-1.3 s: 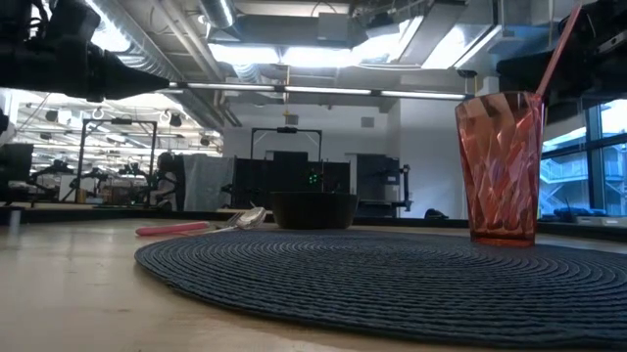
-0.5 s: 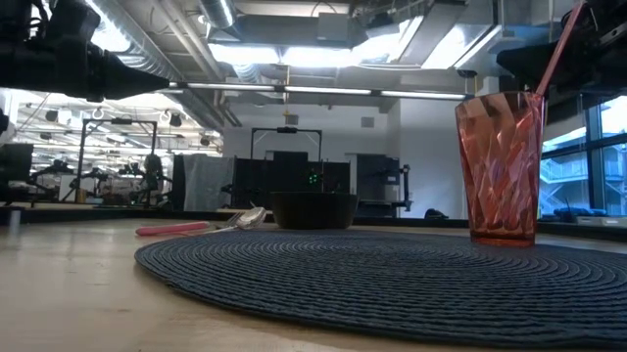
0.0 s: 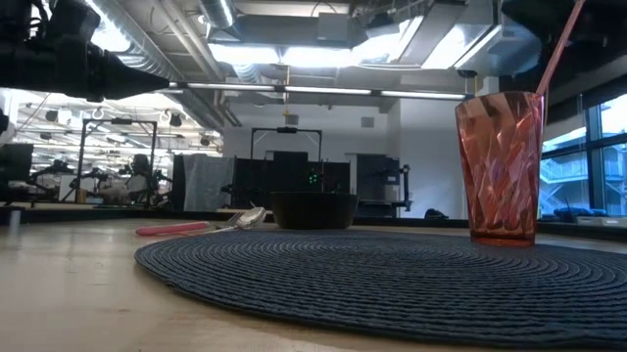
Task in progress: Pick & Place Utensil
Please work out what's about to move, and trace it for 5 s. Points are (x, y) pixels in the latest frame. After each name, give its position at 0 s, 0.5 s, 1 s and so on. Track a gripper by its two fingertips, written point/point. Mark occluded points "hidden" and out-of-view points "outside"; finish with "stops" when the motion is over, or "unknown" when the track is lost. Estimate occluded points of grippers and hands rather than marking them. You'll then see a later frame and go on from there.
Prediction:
black bowl: (313, 210) (313, 210) (313, 210) (313, 210) (313, 210) (313, 210) (313, 210) (313, 210) (313, 210) (308, 187) (311, 76)
robot's left gripper: (170, 84)/(170, 84) (170, 84)/(170, 84) (168, 79)/(168, 79) (167, 77)/(167, 77) (167, 77)/(167, 77) (167, 77)/(167, 77) (167, 77)/(167, 77) (167, 78)/(167, 78) (167, 78)/(167, 78) (167, 78)/(167, 78) (168, 66)/(168, 66)
robot's right gripper: (508, 8)/(507, 10) outside (309, 101)/(311, 102) (306, 175)/(308, 171) (302, 180)/(305, 179) (301, 180)/(305, 180) (303, 180)/(307, 181) (305, 199)/(309, 199) (307, 201)/(308, 201) (302, 180)/(302, 180) (310, 61)/(311, 61)

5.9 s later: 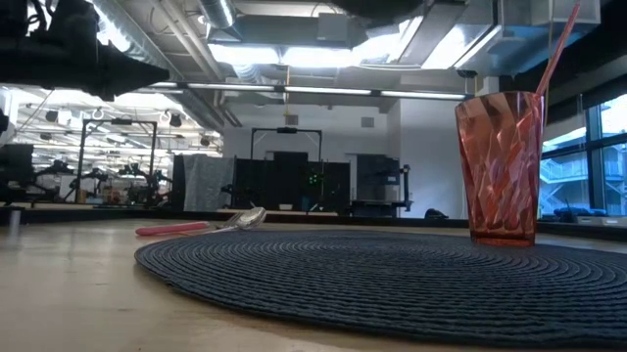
black bowl: (378, 1) (413, 69) (409, 181) (409, 207) stops
robot's right gripper: outside (447, 6)/(446, 7) (441, 152)/(440, 152) (450, 196)/(443, 195) (417, 101)/(389, 112) outside outside outside (514, 16)/(514, 16) (503, 67)/(503, 67) (504, 80)/(504, 80)

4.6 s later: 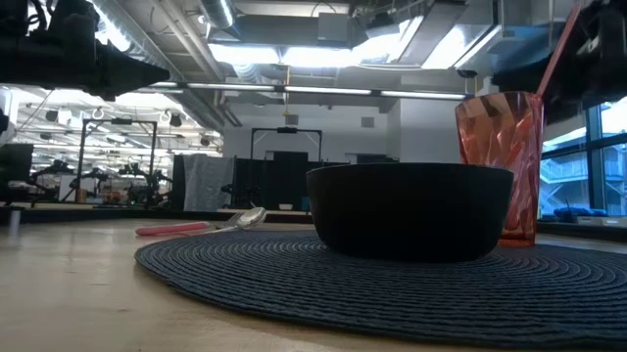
pink-handled fork: (191, 226) (191, 226) (191, 226) (191, 226) (191, 226) (191, 226) (183, 226) (183, 225) (180, 220) (209, 152) (267, 71)
robot's left gripper: (170, 76)/(170, 76) (170, 88)/(170, 88) (182, 115)/(182, 115) (207, 176)/(207, 176) (202, 202)/(209, 204) (191, 212)/(198, 212) (188, 235)/(195, 238) (185, 237)/(187, 239) (190, 225)/(191, 226) (216, 155)/(216, 155) (280, 44)/(278, 44)

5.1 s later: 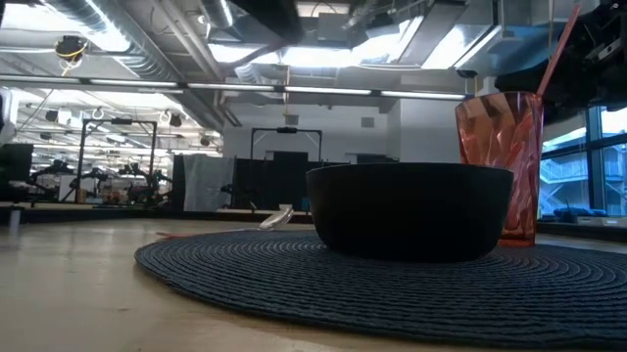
pink-handled fork: (282, 50) (370, 110) (372, 166) (375, 180) (375, 187) (373, 191) (372, 194) stops
robot's left gripper: (299, 41)/(297, 42) (356, 106)/(351, 110) (366, 161)/(359, 165) (367, 173)/(360, 177) (368, 179)/(358, 184) (372, 177)/(362, 183) (378, 152)/(360, 166) (280, 56)/(276, 60) (263, 87)/(263, 87) (249, 111)/(249, 111) (201, 55)/(201, 55)

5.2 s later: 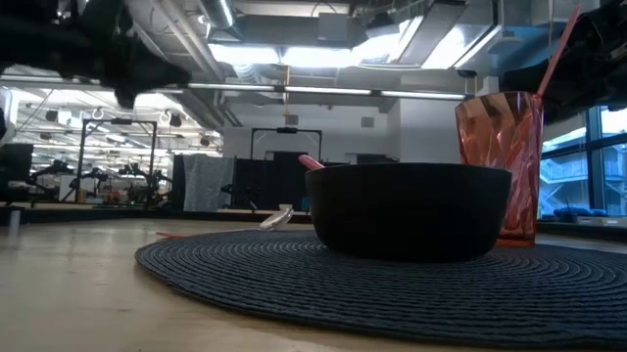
robot's left gripper: (193, 74)/(193, 74) (189, 120)/(189, 120) (203, 150)/(203, 149) (254, 196)/(254, 196) (251, 229)/(251, 229) (239, 231)/(240, 231) (263, 191)/(263, 191) (249, 187)/(249, 188) (240, 222)/(238, 226) (237, 223)/(236, 227) (229, 241)/(227, 246)

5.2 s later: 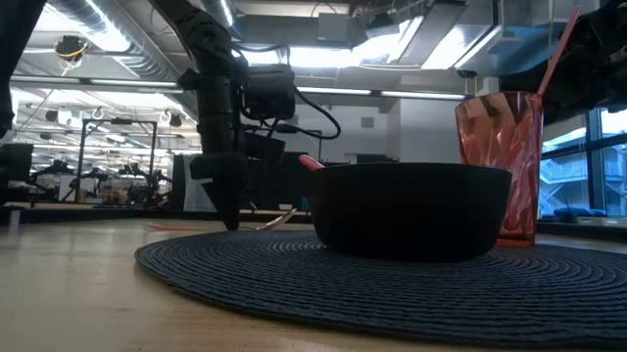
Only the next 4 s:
pink-handled fork: (370, 198) (370, 198) (370, 198) (370, 198) (369, 198) (365, 199) (362, 199) (358, 199) (353, 199)
orange-handled spoon: (224, 226) (231, 186) (256, 126) (333, 111) (390, 155) (394, 191) (394, 191) (399, 177) (413, 149)
robot's left gripper: (233, 235)/(232, 238) (234, 211)/(234, 211) (252, 132)/(251, 132) (341, 101)/(340, 101) (389, 135)/(389, 135) (394, 165)/(394, 165) (398, 162)/(397, 162) (398, 158)/(398, 158) (410, 144)/(409, 145)

